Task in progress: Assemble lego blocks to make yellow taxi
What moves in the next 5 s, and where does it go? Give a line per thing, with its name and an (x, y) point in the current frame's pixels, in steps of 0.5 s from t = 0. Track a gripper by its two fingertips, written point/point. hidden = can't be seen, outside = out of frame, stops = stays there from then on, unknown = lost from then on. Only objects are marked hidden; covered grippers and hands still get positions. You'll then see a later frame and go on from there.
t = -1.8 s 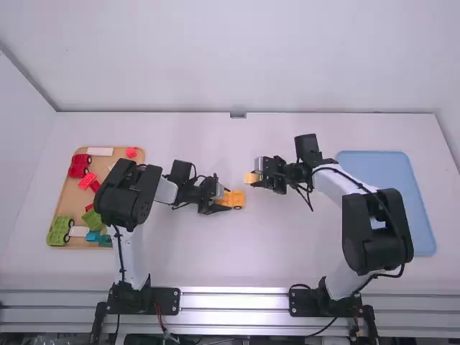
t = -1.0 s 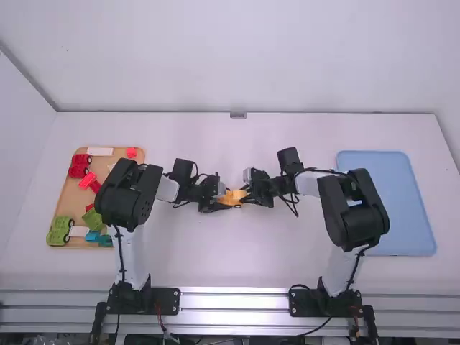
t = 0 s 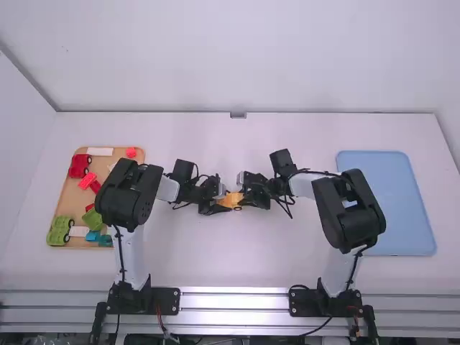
robot's left gripper: (230, 194)/(230, 209) (230, 195)/(230, 210) (230, 195)/(230, 210) (230, 195)/(230, 210) (231, 195)/(231, 209) (231, 195)/(231, 210) (231, 195)/(231, 210) (231, 195)/(231, 209) (228, 188)/(229, 212) (167, 143)/(185, 163) (95, 161)/(128, 152)
robot's right gripper: (238, 201)/(239, 194) (236, 203)/(236, 196) (238, 201)/(238, 194) (238, 203)/(238, 192) (238, 197)/(238, 195) (237, 193)/(237, 190) (234, 197)/(234, 197) (239, 200)/(239, 189) (240, 180)/(242, 153) (221, 169)/(224, 141) (200, 157)/(203, 126)

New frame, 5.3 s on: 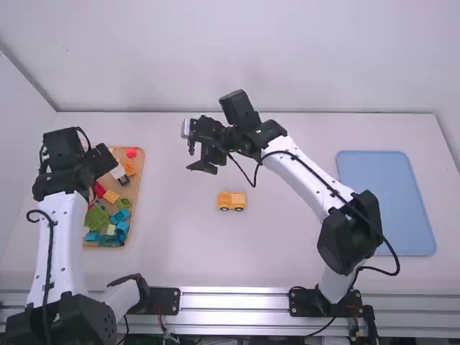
robot's left gripper: (73, 175)/(104, 156) (64, 188)/(92, 165) (92, 196)/(116, 178) (96, 205)/(113, 187) (103, 206)/(117, 191) (97, 200)/(114, 184) (103, 186)/(119, 170) (105, 201)/(122, 184) (103, 205)/(118, 189) (109, 203)/(120, 189) (111, 203)/(120, 191)
robot's right gripper: (189, 166)/(190, 133) (197, 158)/(201, 126) (199, 157)/(203, 125) (199, 155)/(204, 123) (199, 155)/(204, 123) (199, 155)/(204, 123) (201, 153)/(206, 122) stops

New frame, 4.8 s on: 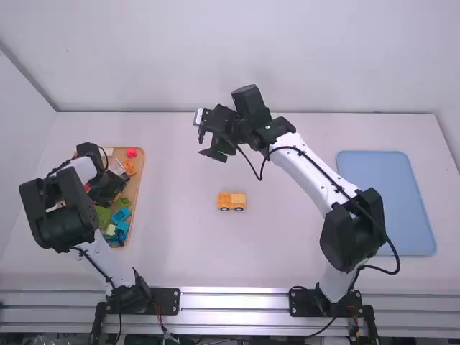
yellow lego block: (112, 195) hidden hidden hidden hidden hidden (217, 153) (217, 150) (217, 150) (242, 156) hidden
robot's left gripper: (110, 204)/(120, 191) (112, 202)/(119, 194) (115, 201)/(121, 195) (108, 192)/(114, 186) (148, 148)/(155, 149) (213, 155)/(216, 164) (219, 152)/(222, 160) (219, 151)/(222, 159) (217, 143)/(224, 167) (198, 152)/(217, 166) (150, 145)/(180, 146)
robot's right gripper: (201, 151)/(207, 119) (202, 151)/(208, 120) (203, 153)/(209, 121) (207, 146)/(216, 115) (219, 144)/(223, 116) (223, 158)/(218, 134) (218, 160)/(214, 141) (215, 156)/(213, 141) (213, 153)/(212, 144) (232, 147)/(237, 141) (235, 169)/(240, 162)

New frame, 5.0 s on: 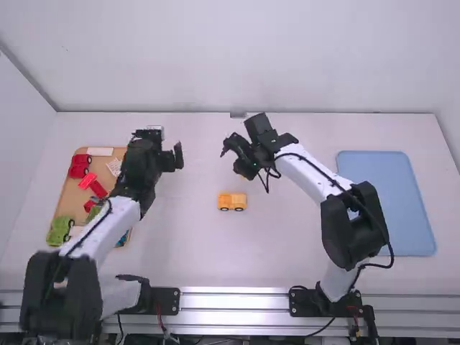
yellow lego block: hidden (209, 178) (206, 204) (205, 202) (204, 200) (204, 200) (204, 200) hidden hidden hidden (197, 199)
robot's left gripper: (150, 145)/(180, 146) (96, 172)/(132, 159) (89, 181)/(124, 165) (89, 181)/(125, 165) (119, 172)/(153, 167) (170, 167)/(195, 181) (194, 177)/(204, 200) (199, 185)/(205, 205) (202, 191)/(207, 205) (204, 192)/(209, 203) (195, 195)/(201, 198)
robot's right gripper: (235, 169)/(240, 162) (200, 179)/(201, 171) (198, 205)/(198, 198) (196, 212)/(196, 187) (196, 172)/(202, 145) (237, 153)/(257, 130) (271, 151)/(297, 136) stops

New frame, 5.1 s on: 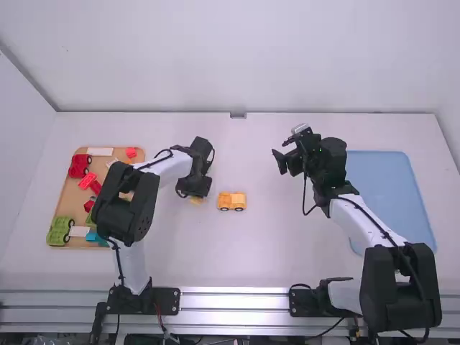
robot's left gripper: (195, 194)/(202, 196) (199, 197)/(203, 191) (198, 202)/(199, 195) (197, 206)/(199, 193) (193, 215)/(199, 191) (178, 166)/(203, 149) (184, 134)/(206, 153) (206, 165)/(199, 191) (199, 174)/(201, 200) (200, 185)/(202, 208) (200, 192)/(201, 203)
robot's right gripper: (273, 150)/(299, 135) (273, 150)/(299, 135) (273, 150)/(299, 135) (273, 150)/(299, 135) (273, 150)/(299, 135) (273, 151)/(299, 135) (273, 149)/(299, 133) (273, 146)/(299, 130) (270, 145)/(297, 128) (264, 147)/(290, 129) (261, 148)/(286, 129)

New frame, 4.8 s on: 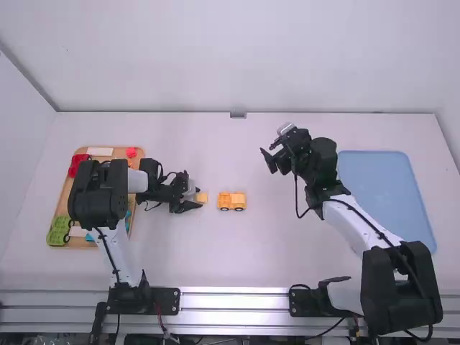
yellow lego block: (201, 198) (205, 195) (209, 193) (215, 193) (222, 197) (224, 197) (224, 197) (224, 198) stops
robot's left gripper: (200, 191)/(201, 206) (201, 196)/(202, 201) (198, 193)/(199, 200) (216, 193)/(216, 200) (221, 194)/(220, 202) (223, 195)/(222, 202) stops
robot's right gripper: (261, 148)/(286, 129) (261, 148)/(286, 129) (258, 169)/(275, 145) (247, 203)/(250, 175) (235, 217)/(234, 190) (232, 210)/(233, 188) (234, 211)/(234, 191) (231, 209)/(231, 195) stops

